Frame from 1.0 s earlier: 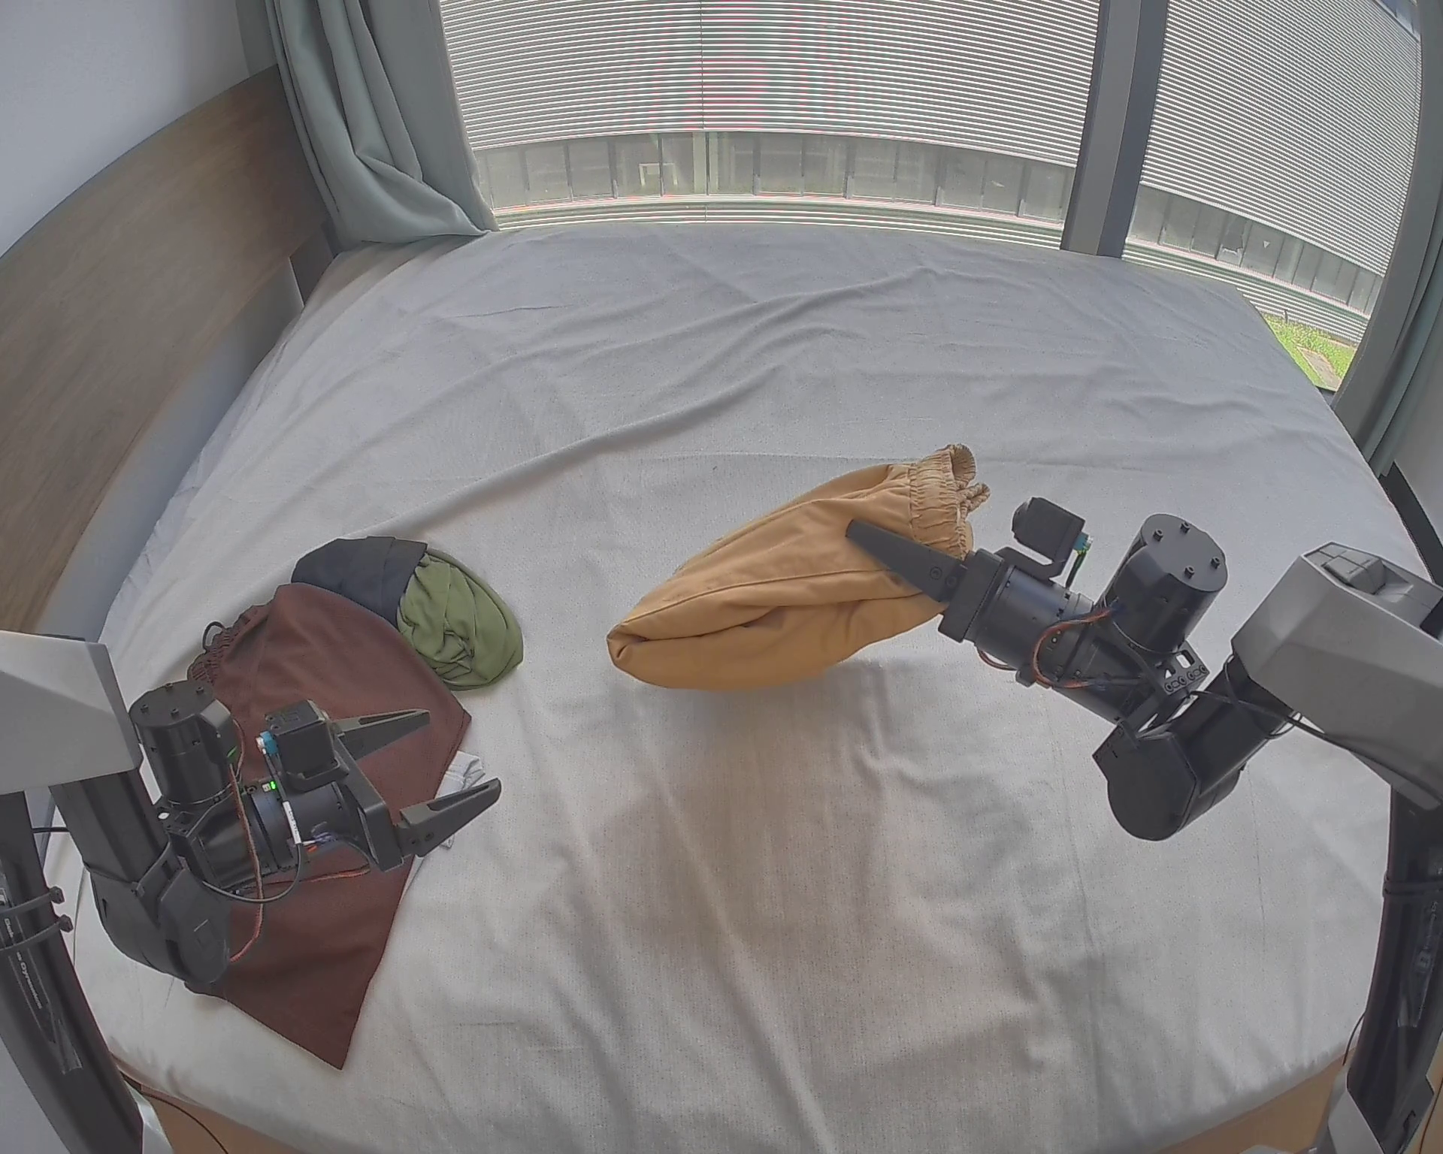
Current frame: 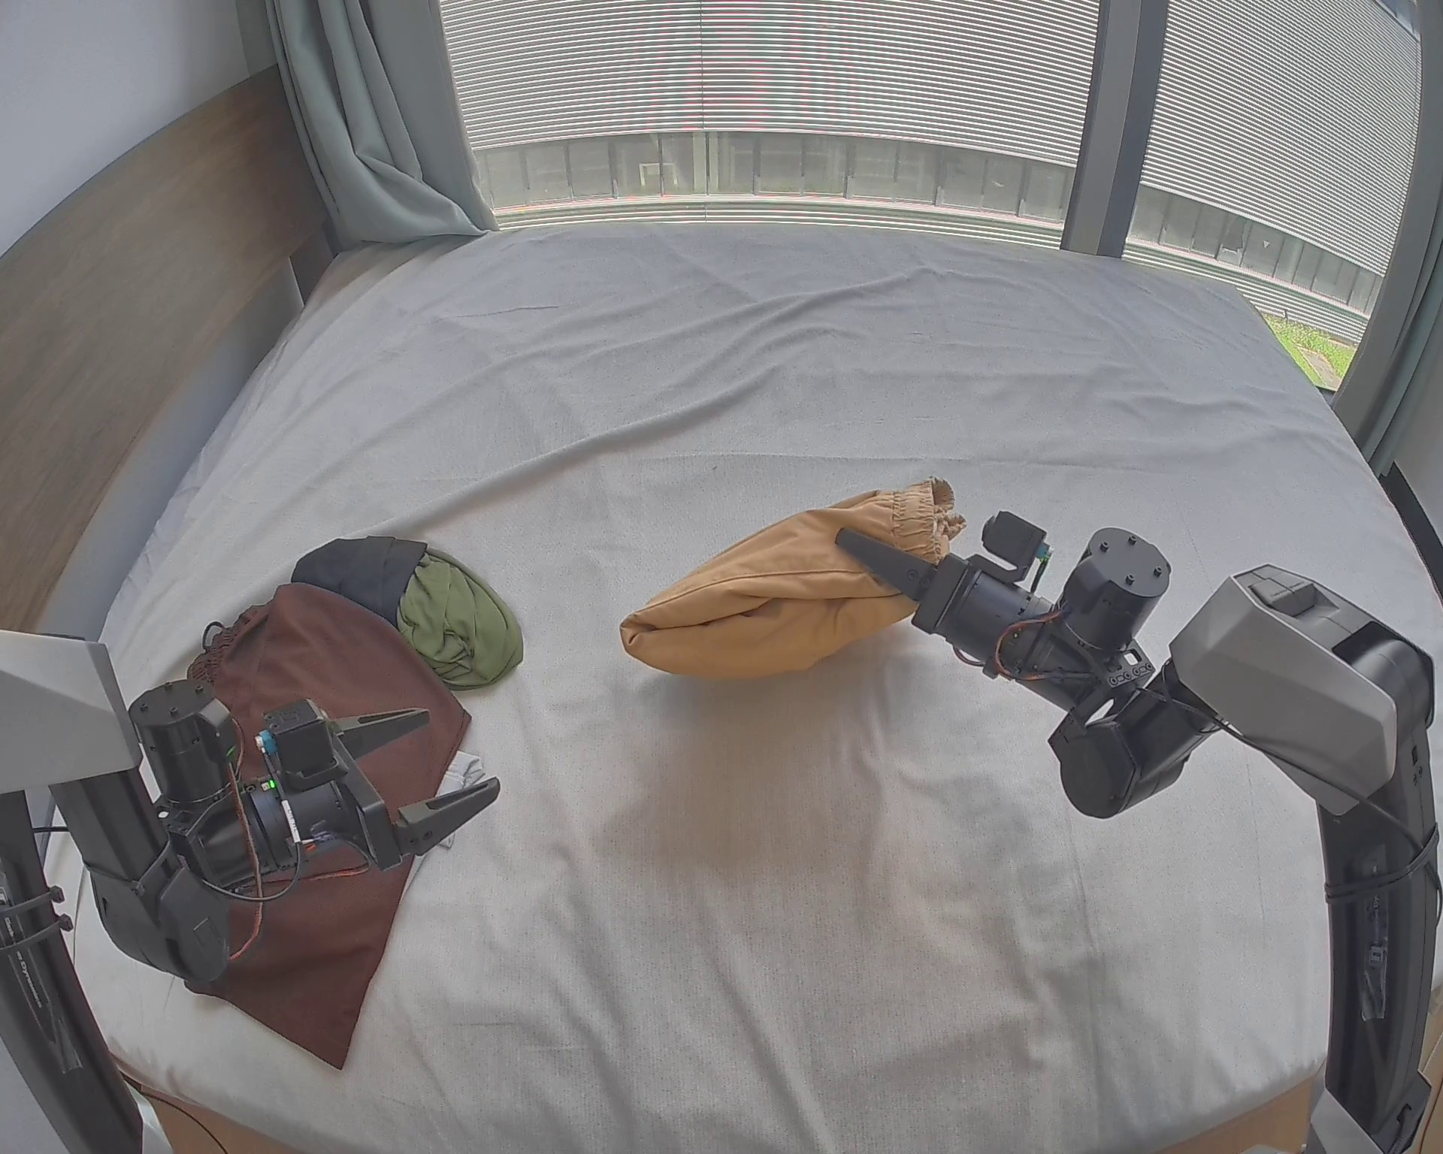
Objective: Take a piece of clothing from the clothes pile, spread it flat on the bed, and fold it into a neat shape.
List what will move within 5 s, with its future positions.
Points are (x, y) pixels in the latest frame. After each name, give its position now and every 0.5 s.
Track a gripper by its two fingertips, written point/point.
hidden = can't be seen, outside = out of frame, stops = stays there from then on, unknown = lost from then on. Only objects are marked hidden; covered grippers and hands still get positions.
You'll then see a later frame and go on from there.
tan shorts: (789, 586) (796, 528) (796, 551) (798, 616) (800, 645) stops
robot's right gripper: (843, 533)/(850, 535) (848, 459)/(854, 462) (845, 531)/(851, 534) (849, 644)/(855, 646) (846, 676)/(853, 678) (841, 721)/(877, 728) (833, 800)/(876, 794) (807, 690)/(845, 682) (828, 621)/(861, 624) (828, 687)/(863, 691) (830, 687)/(865, 691)

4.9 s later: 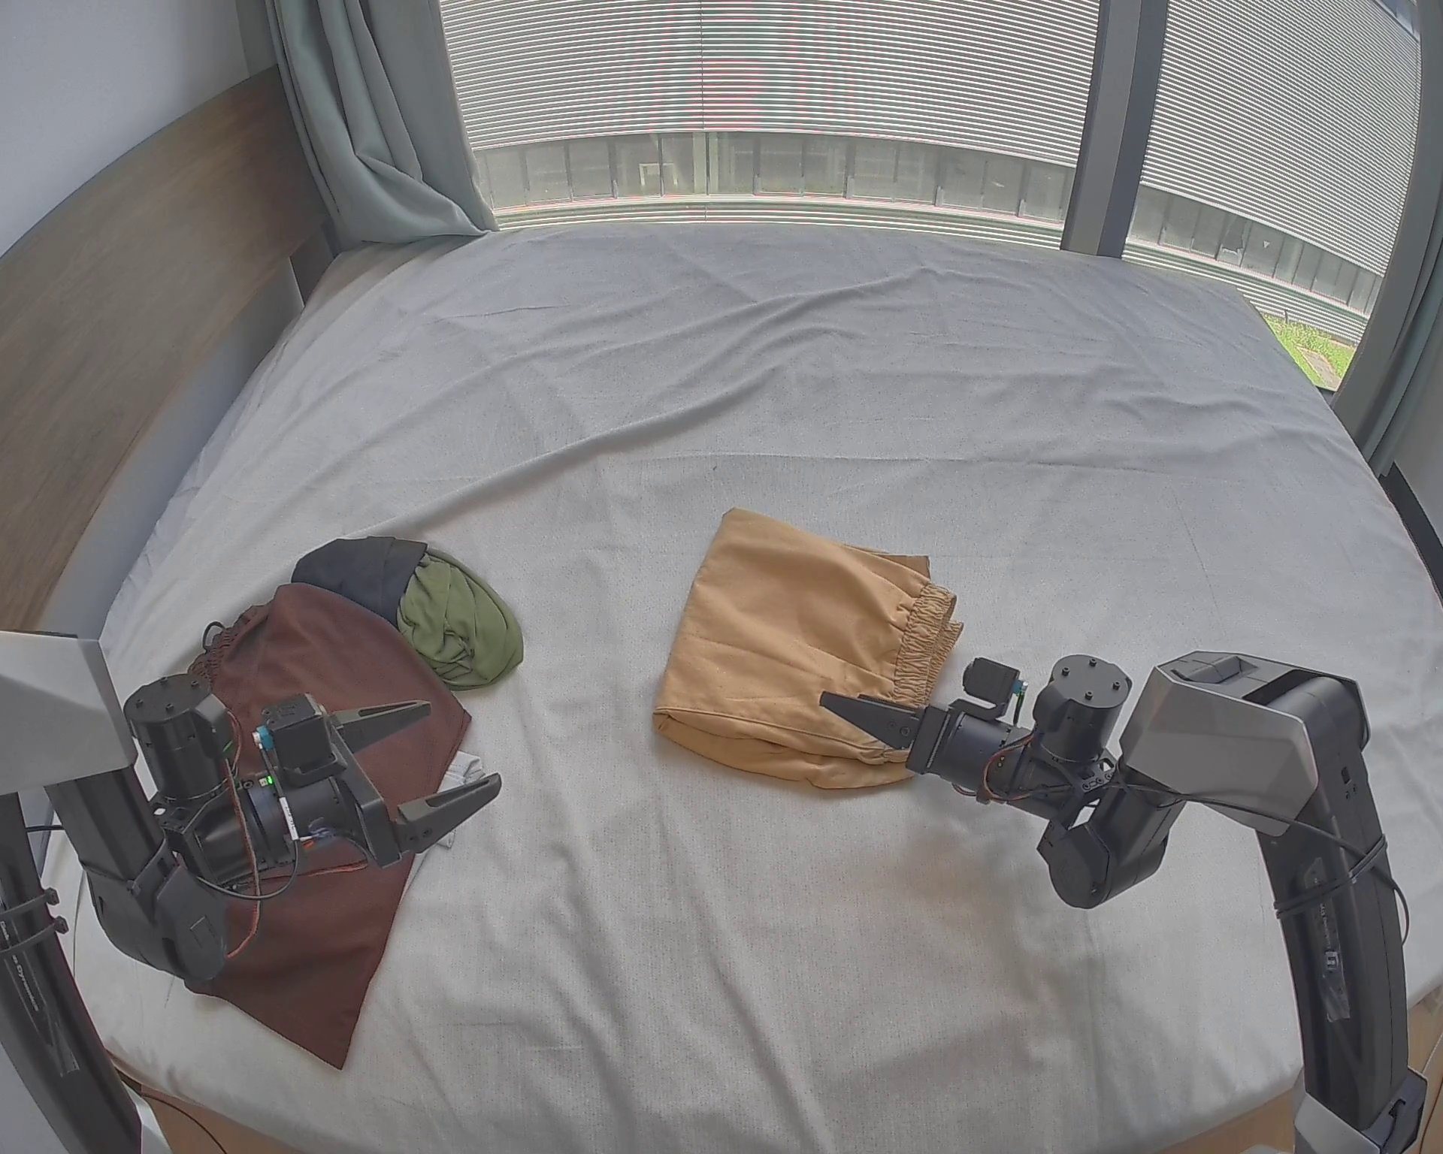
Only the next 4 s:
robot's left gripper: (431, 712)/(497, 783) (443, 715)/(507, 791) (482, 731)/(546, 842) (458, 752)/(523, 922) (398, 785)/(449, 1055) (276, 857)/(337, 1119) (194, 954)/outside (118, 992)/outside (88, 944)/(187, 1075)
robot's right gripper: (828, 695)/(863, 698) (861, 631)/(896, 633) (948, 664)/(1012, 633) (1079, 665)/(1145, 619) (1246, 621)/(1298, 566) (1362, 667)/(1405, 596) (1366, 922)/(1418, 815) (1376, 991)/(1441, 880) (1359, 974)/(1436, 897)

